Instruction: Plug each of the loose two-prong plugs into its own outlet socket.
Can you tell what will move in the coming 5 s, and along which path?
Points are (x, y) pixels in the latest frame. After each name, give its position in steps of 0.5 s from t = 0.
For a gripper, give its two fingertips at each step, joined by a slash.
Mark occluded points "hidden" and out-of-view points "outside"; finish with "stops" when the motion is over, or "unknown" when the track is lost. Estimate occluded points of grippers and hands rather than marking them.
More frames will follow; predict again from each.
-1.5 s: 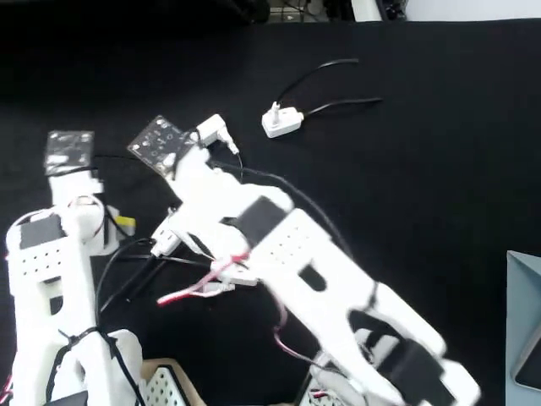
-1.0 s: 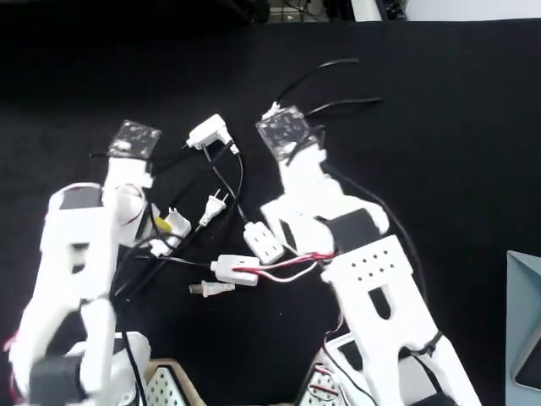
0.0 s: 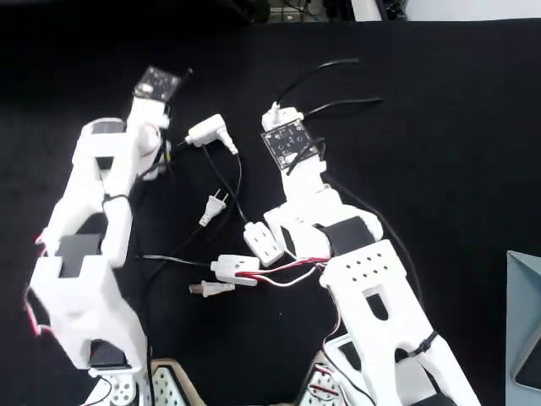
white socket with inserted plug: (152, 166) (157, 149) (161, 133) (165, 119) stops
white two-prong plug with black cord: (213, 209) (213, 209) (213, 209) (212, 210) (206, 214) (195, 214) (184, 213) stops
left gripper: (168, 162)/(145, 153) (152, 139)/(126, 132) (136, 116)/(107, 111) (118, 100)/(86, 98) (98, 112)/(60, 113) (96, 150)/(55, 147) (89, 177)/(50, 174) (81, 193)/(46, 189) (79, 201)/(45, 196) stops
right gripper: (270, 220)/(294, 209) (256, 221)/(278, 208) (241, 223)/(262, 208) (225, 224)/(245, 207) (205, 225)/(225, 206) (192, 222)/(213, 204) (184, 215)/(206, 197) (185, 205)/(207, 188) (200, 214)/(220, 196) (198, 228)/(215, 207) (180, 236)/(192, 211)

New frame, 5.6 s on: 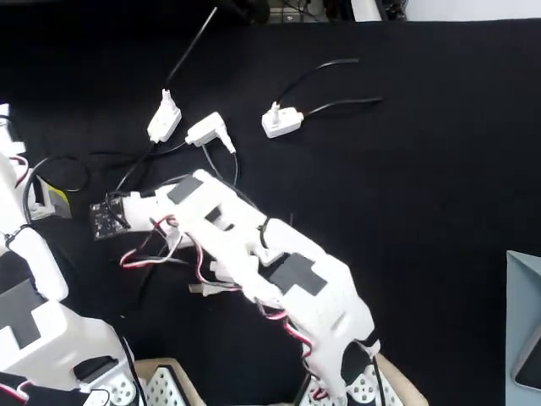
white two-prong plug with black cord: (183, 212) (193, 221) (203, 214) (232, 188) (269, 195) (307, 212) (316, 218) (319, 224) (327, 228) (330, 230) (344, 219)
left gripper: (69, 204)/(35, 199) (68, 205)/(35, 200) (68, 205)/(35, 200) (68, 205)/(35, 200) (86, 208)/(53, 205) (109, 212)/(75, 211) (123, 232)/(90, 228) (126, 238)/(94, 234) (127, 239)/(95, 235) (130, 238)/(97, 234) (171, 222)/(139, 213)
right gripper: (177, 234)/(186, 213) (191, 231)/(196, 217) (200, 221)/(205, 209) (228, 193)/(238, 183) (265, 200)/(276, 192) (303, 217)/(314, 210) (312, 223)/(324, 217) (315, 230)/(327, 223) (322, 233)/(334, 226) (325, 234)/(337, 228) (338, 222)/(351, 219)

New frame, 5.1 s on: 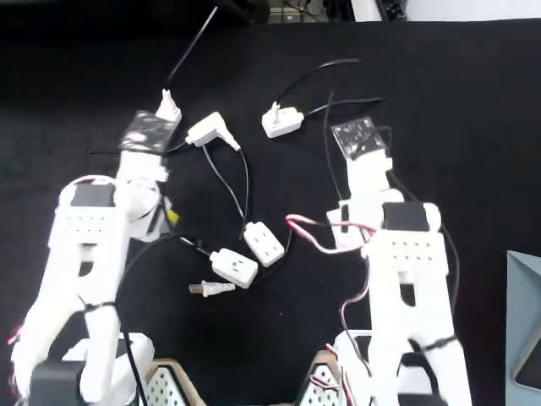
white two-prong plug with black cord: (347, 217) (348, 227) (352, 227) stops
white outlet socket with black cord: (234, 267) (234, 267) (234, 265) (214, 238) (184, 233) (176, 239) (177, 241) (170, 234) (155, 222) (149, 218) (158, 227)
left gripper: (179, 219)/(148, 209) (199, 247)/(183, 222) (205, 256)/(198, 234) (176, 247)/(173, 239) (159, 250)/(149, 238) (183, 255)/(160, 238) (199, 256)/(173, 235) (190, 241)/(165, 223) (173, 217)/(147, 206) (167, 207)/(141, 199) (178, 219)/(152, 209)
right gripper: (341, 220)/(354, 217) (341, 231)/(355, 229) (345, 230)/(358, 228) stops

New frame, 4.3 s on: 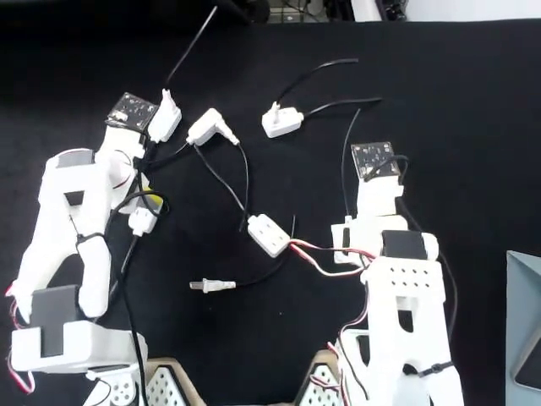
white two-prong plug with black cord: (351, 231) (351, 231) (351, 231) (351, 231) (300, 224) (249, 218) (217, 217) (213, 224) (208, 231) (214, 233) (207, 222)
white outlet socket with black cord: (145, 215) (155, 224) (164, 232) (173, 241) (174, 240) (175, 239) (175, 239) (175, 239) (175, 239) (172, 235) (172, 235)
left gripper: (162, 202)/(137, 195) (174, 214)/(148, 205) (185, 226)/(159, 215) (197, 239)/(170, 224) (195, 222)/(161, 212) (192, 206)/(152, 201) (190, 196)/(146, 193) (189, 194)/(142, 193) (187, 193)/(139, 192) (207, 217)/(161, 206) (125, 188)/(78, 208)
right gripper: (344, 234)/(358, 233) (344, 234)/(358, 233) (344, 234)/(358, 233) (344, 234)/(358, 233) (294, 231)/(307, 226) (244, 227)/(257, 220) (212, 227)/(225, 218) (208, 233)/(221, 224) (205, 239)/(216, 230) (208, 239)/(220, 230) (201, 229)/(213, 220)

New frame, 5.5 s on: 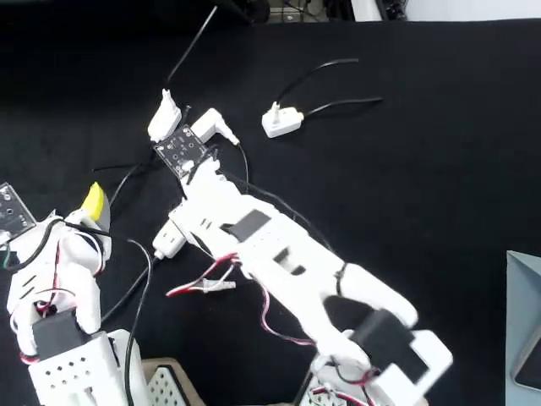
white two-prong plug with black cord: (183, 213) (179, 213) (175, 212) (172, 204) (212, 234) (225, 250) (208, 241) (206, 239) (204, 216) (194, 217) (191, 227)
left gripper: (96, 182)/(54, 210) (96, 181)/(54, 209) (96, 180)/(54, 209) (98, 180)/(57, 209) (100, 180)/(57, 208) (100, 180)/(57, 208) (100, 180)/(57, 208) (100, 180)/(57, 208) (108, 179)/(66, 205) (140, 179)/(96, 197) (162, 183)/(117, 192)
right gripper: (178, 219)/(189, 209) (174, 219)/(185, 209) (170, 220)/(182, 210) (168, 212)/(179, 202) (207, 240)/(218, 230) (220, 255)/(231, 245) (204, 247)/(215, 237) (202, 245)/(213, 235) (200, 224)/(211, 213) (191, 225)/(202, 214) (187, 235)/(198, 224)

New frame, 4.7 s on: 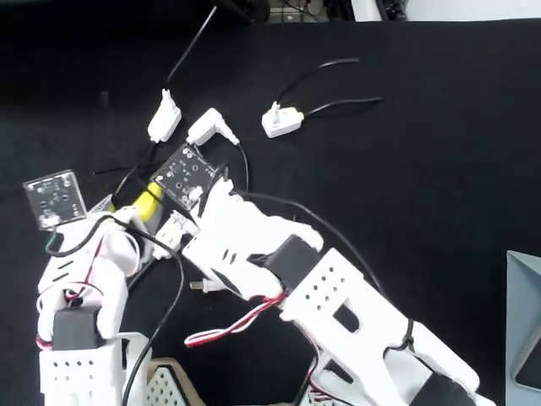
white two-prong plug with black cord: (188, 227) (193, 227) (193, 226) (176, 222) (175, 223) (175, 224) (175, 226) (175, 227) (175, 227) stops
left gripper: (157, 180)/(112, 194) (165, 185)/(120, 191) (159, 186)/(113, 191) (113, 178)/(67, 199) stops
right gripper: (186, 235)/(196, 224) (188, 235)/(199, 224) (187, 233)/(198, 222) (171, 228)/(182, 217) stops

